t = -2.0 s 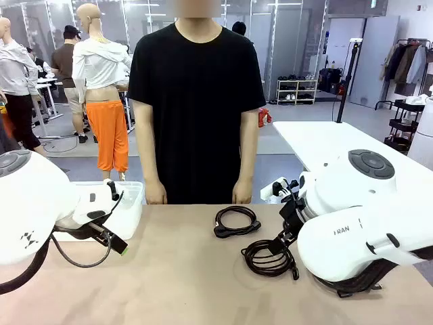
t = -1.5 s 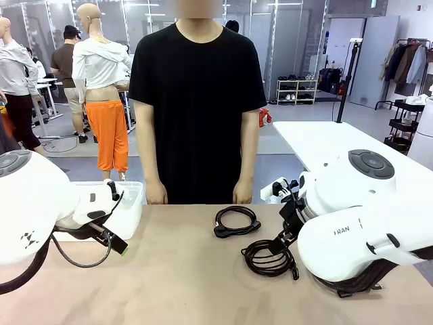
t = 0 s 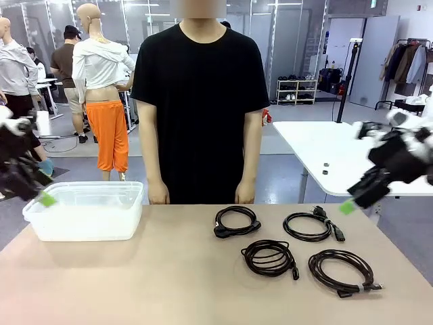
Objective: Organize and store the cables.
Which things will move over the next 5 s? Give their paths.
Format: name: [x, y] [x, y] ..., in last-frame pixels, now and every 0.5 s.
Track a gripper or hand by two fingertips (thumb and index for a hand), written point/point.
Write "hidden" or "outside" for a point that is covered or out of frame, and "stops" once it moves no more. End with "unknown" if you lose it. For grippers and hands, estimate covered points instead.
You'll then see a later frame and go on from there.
small coiled black power cable: [237, 222] [237, 222] [237, 222] [237, 222] [236, 222] [219, 198] [214, 170] [253, 147] [274, 142] [288, 142] [302, 142]
hand on the left: [168, 203]/[164, 211] [168, 203]/[163, 211] [167, 203]/[162, 211] [164, 203]/[159, 209] [158, 200]/[155, 204] [166, 198]/[164, 203] [211, 160]/[209, 169] [268, 137]/[266, 147] [293, 143]/[291, 152] [310, 155]/[307, 163] [327, 167]/[324, 175]
hand on the right: [236, 202]/[241, 207] [233, 196]/[237, 201] [231, 190]/[232, 195] [242, 209]/[251, 217] [240, 227]/[246, 234] [227, 196]/[233, 202] [220, 157]/[223, 164] [260, 132]/[264, 141] [277, 129]/[283, 136] [286, 129]/[293, 135] [296, 130]/[304, 134]
robot's left gripper: [58, 205]/[55, 186] outside outside outside stops
robot's right gripper: [345, 195]/[337, 211] outside outside outside outside outside outside outside/[419, 203] [385, 192]/[360, 196] [371, 191]/[345, 194] [371, 191]/[344, 194]

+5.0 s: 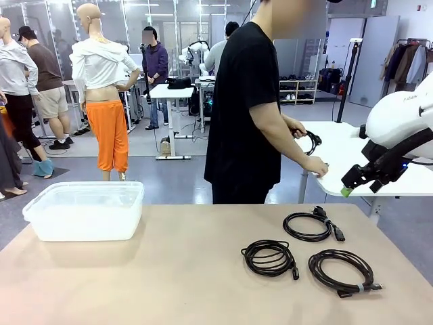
small coiled black power cable: [302, 142] [295, 153] [267, 147] [239, 141] [210, 135] [213, 136] [215, 137] [209, 135] [210, 139] [211, 140] [214, 136]
coiled black power cord with grey strap: [312, 225] [312, 225] [312, 225] [312, 225] [312, 225] [311, 221] [310, 217] [297, 205] [246, 209] [202, 234] [191, 251]
grey cable tie: [325, 173] [292, 144] [264, 137] [235, 130] [207, 124] [207, 125] [208, 126] [206, 125] [208, 125] [213, 124] [215, 121]
hand on the left: [327, 167]/[324, 175] [292, 140]/[294, 146] [264, 134]/[264, 139] [236, 127]/[235, 133] [208, 121]/[206, 126] [208, 121]/[206, 128] [208, 122]/[207, 130] [204, 120]/[206, 129] [208, 122]/[205, 129] [213, 123]/[210, 127] [214, 116]/[216, 120]
hand on the right: [296, 130]/[304, 134] [290, 137]/[297, 142] [264, 130]/[270, 136] [238, 123]/[244, 130] [212, 116]/[217, 125] [215, 116]/[218, 125] [218, 117]/[219, 125] [207, 113]/[210, 122] [210, 119]/[212, 129] [214, 122]/[213, 132] [217, 117]/[213, 128]
robot's right gripper: [371, 191]/[344, 194] [349, 207]/[324, 210] [345, 218]/[321, 219] [343, 220]/[319, 220] [330, 225]/[326, 225] [327, 225]/[325, 225] [327, 213]/[322, 212] [314, 197]/[309, 197] [264, 196]/[259, 196] [215, 226]/[210, 226] [213, 245]/[201, 245]

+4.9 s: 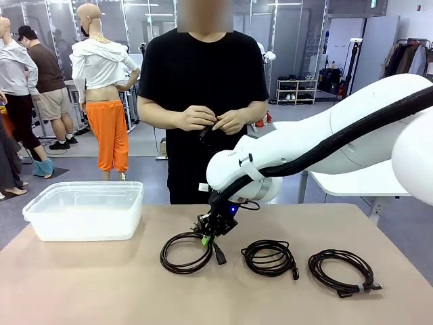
small coiled black power cable: [214, 137] [213, 134] [213, 133] [213, 133] [213, 132] [213, 131] [214, 130] [217, 130] [221, 130] [224, 130] [226, 129]
grey cable tie: [215, 121] [215, 118] [215, 117] [216, 119] [216, 119] [214, 119] [216, 117] [219, 116] [222, 115] stops
hand on the left: [214, 117]/[216, 121] [214, 113]/[216, 117] [213, 112]/[216, 116] [212, 112]/[217, 118] [212, 112]/[217, 119] [211, 112]/[216, 120] [212, 111]/[217, 119] [216, 110]/[219, 117] [219, 109]/[221, 116] [222, 109]/[224, 115] [219, 112]/[225, 117]
hand on the right: [217, 118]/[213, 129] [216, 115]/[212, 125] [216, 115]/[215, 122] [216, 115]/[218, 121] [216, 115]/[217, 121] [215, 116]/[216, 122] [216, 114]/[217, 121] [218, 113]/[220, 121] [221, 111]/[222, 119] [223, 108]/[224, 116] [221, 108]/[225, 114]
robot's left gripper: outside outside outside outside outside outside outside [85, 213]/[76, 193] [173, 227]/[158, 208] [180, 224]/[164, 207] [187, 227]/[170, 210]
robot's right gripper: [210, 244]/[204, 243] [213, 242]/[199, 242] [237, 226]/[213, 226] [310, 204]/[294, 211] [386, 202]/[382, 215] [431, 212]/outside stops

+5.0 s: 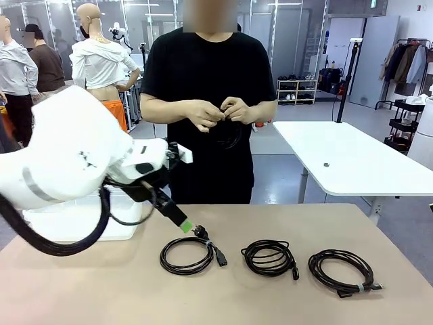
small coiled black power cable: [226, 129] [225, 128] [225, 125] [230, 127] [240, 138] [248, 155] [260, 166] [259, 172] [265, 182] [276, 195] [289, 208]
coiled black power cord with grey strap: [191, 253] [191, 253] [191, 253] [191, 253] [191, 253] [191, 253] [190, 253] [191, 246] [170, 221] [141, 203] [111, 188]
grey cable tie: [224, 113] [226, 113] [229, 114] [233, 119] [241, 133] [250, 152] [262, 163] [263, 167] [270, 184] [282, 201] [296, 216]
hand on the left: [219, 112]/[225, 117] [214, 108]/[213, 114] [219, 111]/[223, 112] [228, 120]/[233, 119] [240, 133]/[240, 137] [244, 150]/[245, 156] [256, 160]/[256, 167] [249, 168]/[241, 180] [216, 180]/[215, 192] [207, 186]/[206, 196] [205, 191]/[203, 198]
hand on the right: [221, 108]/[225, 114] [228, 109]/[227, 114] [232, 110]/[230, 116] [235, 115]/[233, 121] [243, 129]/[241, 135] [253, 148]/[257, 154] [263, 155]/[268, 165] [264, 160]/[269, 168] [265, 168]/[272, 178] [273, 176]/[285, 186] [282, 184]/[299, 193]
robot's left gripper: [187, 227]/[170, 210] [215, 229]/[192, 217] [224, 226]/[196, 222] [223, 230]/[194, 236] [221, 234]/[195, 242] [214, 243]/[204, 246] [209, 247]/[208, 247] [211, 240]/[206, 242] [195, 208]/[190, 208] [190, 209]/[185, 209] [183, 198]/[177, 197]

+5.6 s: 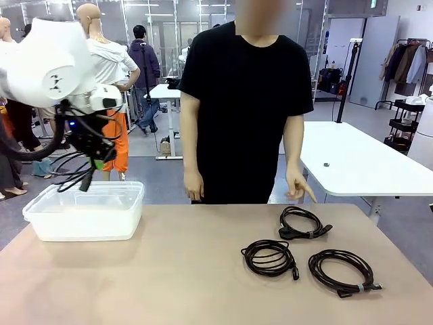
coiled black power cord with grey strap: [75, 171] [76, 187] [79, 202] [88, 210] [97, 217] stops
thin coiled black cable: [269, 259] [269, 259] [269, 259] [269, 259] [269, 259] [259, 251] [240, 222] [255, 171] [286, 127] [286, 123] [280, 123]
hand on the left: [202, 196]/[198, 200] [196, 200]/[191, 207] [197, 204]/[192, 213] [228, 208]/[225, 221] [258, 211]/[258, 229] [263, 235]/[261, 244] [252, 209]/[246, 218] [262, 157]/[256, 168] [284, 118]/[283, 130] [283, 119]/[289, 128] [281, 119]/[287, 126]
hand on the right: [292, 194]/[316, 202] [273, 182]/[284, 190] [259, 173]/[258, 181] [259, 173]/[258, 181] [260, 174]/[259, 181] [262, 171]/[261, 177] [272, 174]/[273, 181] [278, 160]/[281, 168] [281, 129]/[286, 138] [287, 117]/[295, 126] [284, 116]/[292, 125]
robot's left gripper: [100, 167]/[95, 165] [86, 185]/[81, 183] [104, 200]/[91, 196] [109, 195]/[86, 190] [108, 194]/[83, 189] [108, 195]/[84, 190] [108, 195]/[84, 190] [108, 195]/[84, 190] [108, 195]/[84, 190] [106, 177]/[84, 172] [66, 186]/[51, 181]

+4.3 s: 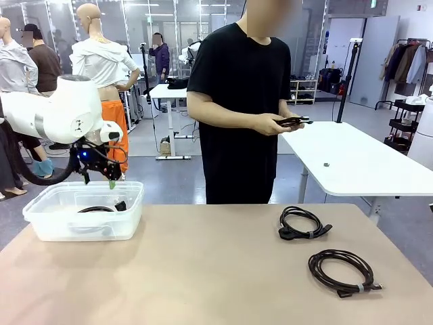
thin coiled black cable: [289, 123] [281, 123] [277, 123] [277, 123] [275, 124] [274, 127] [276, 128] [280, 126] [282, 127] [284, 129] [290, 131]
grey cable tie: [326, 165] [326, 165] [326, 165] [326, 165] [326, 165] [326, 165] [326, 165] hidden hidden hidden [311, 133]
hand on the left: [284, 119]/[290, 129] [281, 119]/[289, 127] [281, 120]/[283, 126] [284, 118]/[285, 123] [285, 120]/[287, 125] [283, 123]/[285, 129] [288, 124]/[286, 131] [296, 123]/[295, 131] [311, 142]/[311, 148] [322, 158]/[323, 163] [314, 139]/[313, 146]
hand on the right: [289, 118]/[296, 127] [285, 115]/[294, 124] [283, 116]/[288, 126] [283, 115]/[286, 126] [285, 117]/[287, 126] [284, 122]/[286, 130] [286, 124]/[288, 132] [291, 121]/[295, 129] [289, 122]/[295, 129] [286, 123]/[292, 129] [287, 121]/[296, 125]
robot's left gripper: [110, 188]/[87, 184] [85, 175]/[66, 171] [19, 206]/[14, 196] [2, 216]/[1, 202] stops
robot's right gripper: [431, 210]/outside [431, 210]/outside [431, 210]/outside [431, 210]/outside [430, 210]/outside [360, 190]/[377, 212] [324, 201]/[340, 218] [311, 210]/[322, 227] [311, 221]/[321, 239] [311, 233]/[313, 237] [311, 234]/[312, 238]

